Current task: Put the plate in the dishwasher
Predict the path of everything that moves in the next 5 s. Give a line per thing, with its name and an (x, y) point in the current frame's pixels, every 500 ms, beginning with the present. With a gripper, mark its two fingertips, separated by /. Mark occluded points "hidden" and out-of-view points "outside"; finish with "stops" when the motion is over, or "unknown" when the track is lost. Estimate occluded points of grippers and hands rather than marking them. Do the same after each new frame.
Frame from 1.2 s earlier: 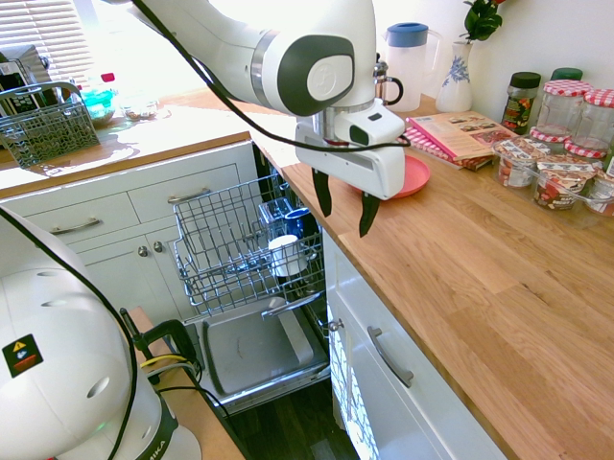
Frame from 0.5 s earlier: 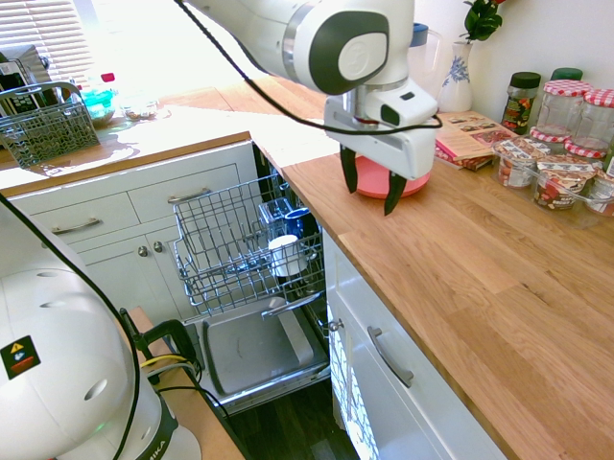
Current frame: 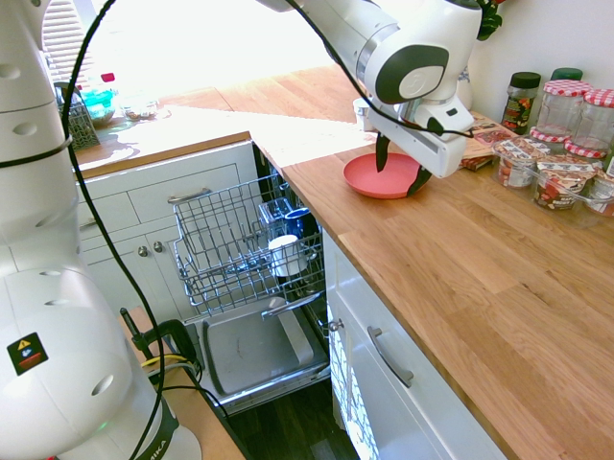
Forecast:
red plate: (387, 175) (387, 175) (379, 171) (371, 166) (368, 164) (289, 108) (237, 155) (225, 187) (230, 211) (230, 225) (230, 230)
robot gripper: (379, 172)/(408, 195) (383, 173)/(407, 195) (388, 176)/(402, 191) (393, 178)/(397, 186) (393, 173)/(395, 181) (315, 93)/(318, 97) (251, 132)/(255, 131) (224, 160)/(228, 158) (223, 184)/(228, 181) (221, 199)/(225, 195) (216, 206)/(221, 200)

